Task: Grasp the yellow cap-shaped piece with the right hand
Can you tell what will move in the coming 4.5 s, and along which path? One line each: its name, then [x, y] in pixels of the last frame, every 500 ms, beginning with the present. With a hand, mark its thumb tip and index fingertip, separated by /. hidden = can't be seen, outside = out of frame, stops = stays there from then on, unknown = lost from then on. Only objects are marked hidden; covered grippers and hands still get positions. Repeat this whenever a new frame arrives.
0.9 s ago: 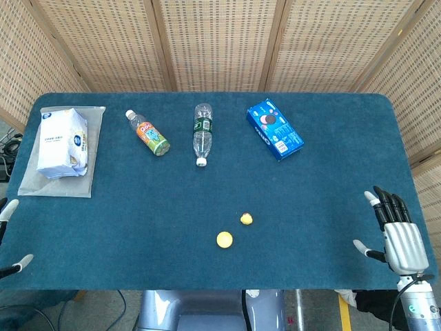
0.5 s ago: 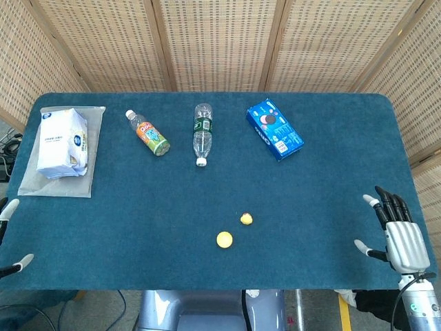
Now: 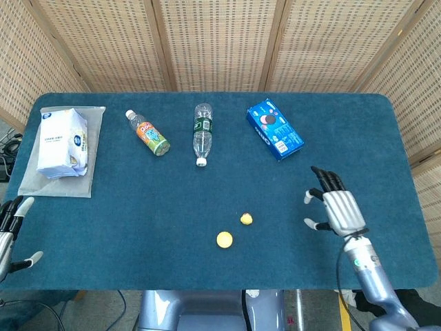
small yellow cap-shaped piece: [246, 219] [246, 219] [246, 219] [245, 219] [239, 223] [227, 233] [222, 240] stops
left robot hand: [41, 252]/[32, 199] [44, 251]/[35, 197] [46, 251]/[39, 197] [47, 251]/[41, 197] [48, 252]/[43, 198] [50, 252]/[45, 199] [50, 252]/[45, 199] [50, 252]/[44, 199] [48, 252]/[42, 198] [52, 254]/[47, 200]
right robot hand: [305, 220]/[306, 201] [272, 226]/[270, 207] [252, 228]/[248, 211] [251, 226]/[248, 212] [244, 229]/[241, 216] [232, 239]/[228, 226] [227, 246]/[222, 234] [233, 246]/[225, 229] [237, 245]/[220, 209] [307, 236]/[305, 193]

